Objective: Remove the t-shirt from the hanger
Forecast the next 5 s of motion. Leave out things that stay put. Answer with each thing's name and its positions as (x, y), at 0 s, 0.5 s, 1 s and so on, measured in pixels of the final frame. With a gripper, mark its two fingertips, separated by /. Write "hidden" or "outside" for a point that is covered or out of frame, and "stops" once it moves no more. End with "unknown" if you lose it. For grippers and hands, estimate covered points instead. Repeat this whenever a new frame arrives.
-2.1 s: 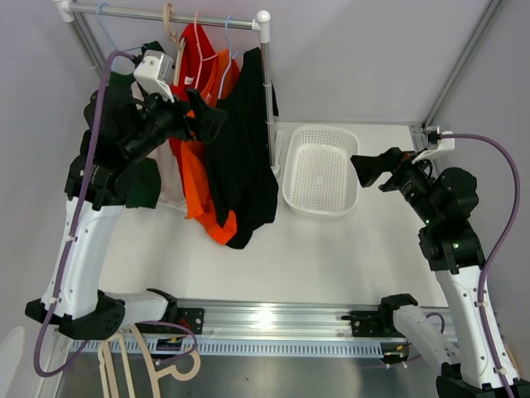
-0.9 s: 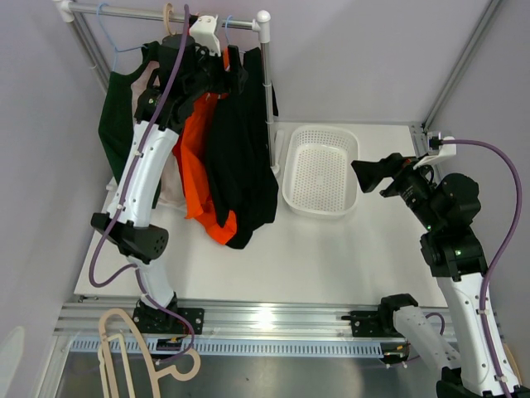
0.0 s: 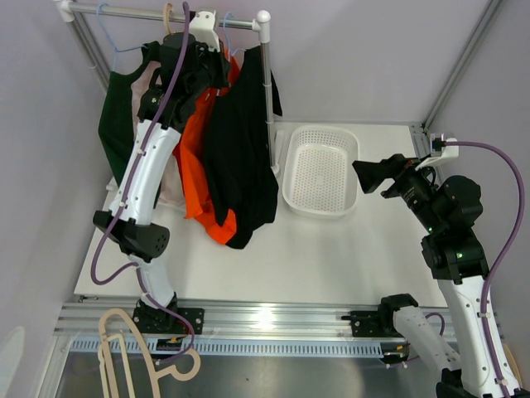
black t-shirt: (242, 153) (236, 151) (237, 163) (243, 178) (240, 184) (245, 197) (252, 208) (255, 206) (258, 193) (275, 171) (308, 133)
light blue wire hanger: (229, 75) (212, 75) (210, 90) hidden hidden hidden (247, 108) (235, 128) (205, 154) (195, 161) (212, 128)
robot's left gripper: (230, 65)/(230, 65) (209, 69)/(209, 69) (205, 93)/(205, 93) (208, 108)/(208, 108) (217, 111)/(217, 111) (227, 111)/(227, 111) (235, 85)/(235, 85) (242, 89)/(242, 89) (184, 141)/(184, 141) (196, 140)/(196, 140) (212, 105)/(212, 105)
robot's right gripper: (355, 161)/(382, 160) (349, 164)/(374, 161) (297, 195)/(316, 176) (253, 216)/(273, 191) (238, 216)/(251, 200) (242, 210)/(242, 209) (251, 224)/(251, 224) (254, 237)/(254, 237) (268, 180)/(268, 180) (291, 74)/(292, 74) outside

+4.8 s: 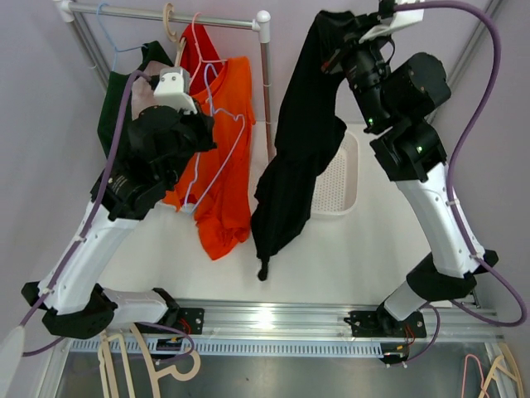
black t-shirt: (298, 143) (320, 121) (339, 119) (329, 158) (327, 172) stops
light blue wire hanger: (213, 143) (211, 110) (229, 91) (234, 81) (237, 74) (238, 82) (243, 85) stops
robot's left gripper: (211, 118)/(211, 118) (206, 86)/(206, 86) (222, 65)/(222, 65) (229, 57)/(229, 57) (231, 49)/(231, 49) (242, 56)/(242, 56) (221, 58)/(248, 61) (156, 27)/(197, 27) (171, 49)/(207, 50) (164, 50)/(201, 51) (171, 57)/(206, 61)
robot's right gripper: (321, 13)/(321, 13) outside outside (318, 104)/(318, 104) (307, 167)/(307, 167) (307, 165)/(327, 168) (322, 146)/(346, 149) (354, 152)/(377, 159) (365, 159)/(380, 173) (367, 163)/(367, 163) (353, 128)/(353, 128)

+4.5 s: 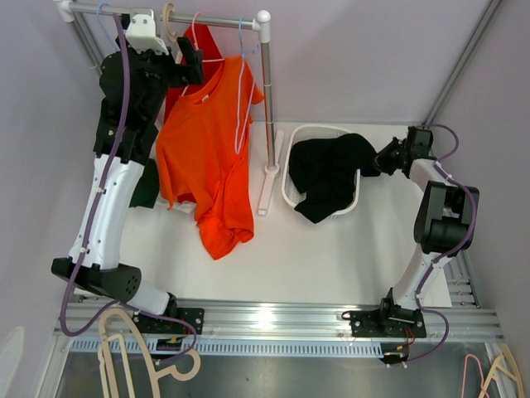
orange t-shirt: (210, 153) (210, 153) (210, 153) (211, 152) (210, 148) (214, 145) (219, 155) (218, 164) (218, 171) (227, 202) (230, 207)
pink wire hanger: (198, 76) (198, 76) (198, 76) (198, 74) (196, 66) (196, 71) (195, 98) hidden hidden hidden (217, 112)
robot's left gripper: (164, 50)/(200, 52) (173, 58)/(207, 62) (181, 64)/(207, 66) (195, 58)/(195, 58) (196, 52)/(196, 52) (192, 56)/(192, 56) (188, 84)/(188, 84) (185, 94)/(185, 94) (190, 99)/(190, 99) (214, 94)/(214, 94) (206, 82)/(206, 82)
robot's right gripper: (367, 162)/(368, 162) (346, 122)/(346, 122) (320, 134)/(330, 138) (320, 141)/(333, 146) (322, 138)/(335, 143) (315, 139)/(332, 143) (269, 195)/(286, 174) (234, 241)/(246, 211) (215, 216)/(215, 216) (221, 239)/(221, 239) (235, 257)/(235, 257)

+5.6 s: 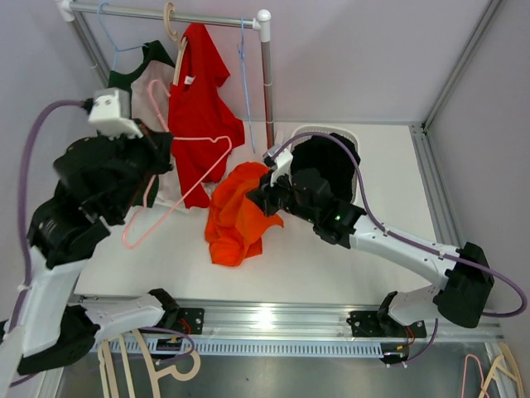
black t-shirt: (325, 172) (325, 172) (325, 172) (324, 171) (324, 172) (325, 176) (330, 184) stops
orange t-shirt: (239, 213) (263, 203) (341, 157) (336, 68) (324, 130) (319, 167) (325, 176) stops
pink wire hanger: (172, 169) (180, 153) (193, 103) (203, 87) (208, 81) (203, 73) (214, 71) (216, 76) (216, 80) stops
white perforated basket: (320, 171) (320, 171) (320, 171) (320, 171) (320, 171) (322, 172) (328, 180) stops
robot's left gripper: (173, 133)/(173, 133) (181, 124)/(181, 124) (192, 72)/(192, 72) (205, 65)/(205, 65) (205, 58)/(205, 58) (201, 44)/(201, 44) (214, 48)/(214, 48) (203, 46)/(226, 49) (134, 21)/(173, 21) (162, 46)/(191, 47) (167, 51)/(184, 51)
robot's right gripper: (247, 194)/(247, 194) (280, 151)/(280, 151) (325, 13)/(325, 13) outside (319, 64)/(319, 64) (301, 167)/(305, 168) (306, 156)/(331, 160) (315, 132)/(343, 138) (318, 143)/(346, 147) (320, 143)/(349, 147) (319, 147)/(347, 150)

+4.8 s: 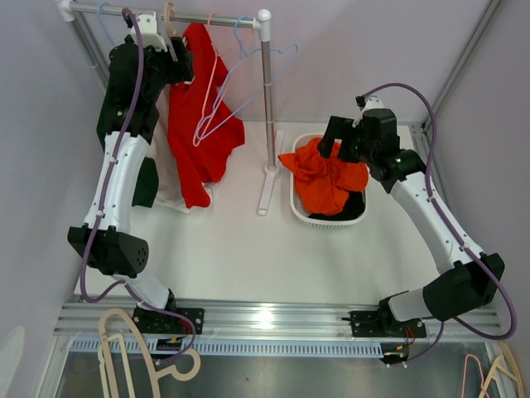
red t-shirt: (202, 119) (202, 119) (200, 116) (198, 115) (194, 113) (191, 129) (185, 161) (185, 179) (190, 189) (198, 200) (206, 209)
beige plastic hanger: (177, 66) (177, 66) (176, 66) (175, 64) (170, 61) (165, 83) hidden hidden hidden hidden (178, 129)
robot's left gripper: (165, 54)/(191, 55) (171, 49)/(187, 49) (180, 51)/(180, 51) (180, 50)/(180, 50) (169, 42)/(169, 42) (166, 70)/(166, 70) (134, 108)/(134, 108) (130, 125)/(130, 125) (142, 127)/(142, 127) (159, 115)/(159, 115) (168, 107)/(168, 107)
robot's right gripper: (319, 146)/(347, 149) (320, 146)/(348, 149) (320, 147)/(347, 151) (319, 149)/(346, 152) (319, 150)/(346, 153) (306, 162)/(332, 159) (260, 228)/(274, 201) (202, 258)/(212, 224) (173, 237)/(175, 230) (186, 238)/(186, 238) (196, 252)/(196, 252)

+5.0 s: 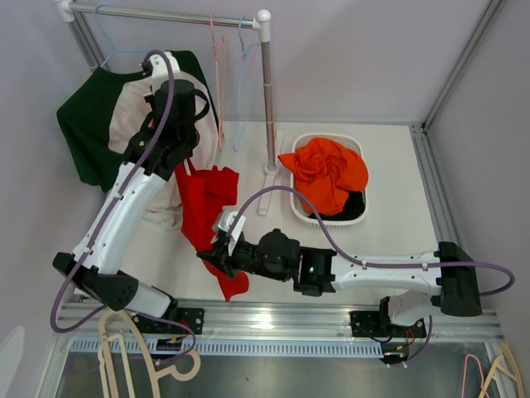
red t-shirt: (206, 210) (208, 210) (211, 208) (239, 218) (273, 175) (295, 156) (336, 110) (345, 134) (337, 167) (331, 185) (331, 184)
beige plastic hanger: (178, 129) (166, 158) (149, 211) (153, 236) (145, 206) (144, 190) (159, 154) (167, 117) (174, 95) (180, 79) (184, 72)
robot's left gripper: (167, 106)/(167, 106) (155, 116)/(155, 116) (153, 176)/(153, 176) (160, 207)/(160, 207) (138, 175)/(138, 175) (142, 159)/(142, 159) (156, 129)/(156, 129) (163, 89)/(163, 89) (162, 63)/(162, 63) (180, 53)/(180, 53) (182, 42)/(182, 42)
robot's right gripper: (197, 253)/(197, 253) (200, 241)/(200, 241) (214, 204)/(214, 204) (270, 216)/(270, 216) (291, 131)/(291, 131) (309, 50)/(309, 50) outside (375, 12)/(375, 12) (324, 159)/(324, 159) (323, 183)/(324, 183) (322, 153)/(346, 157)

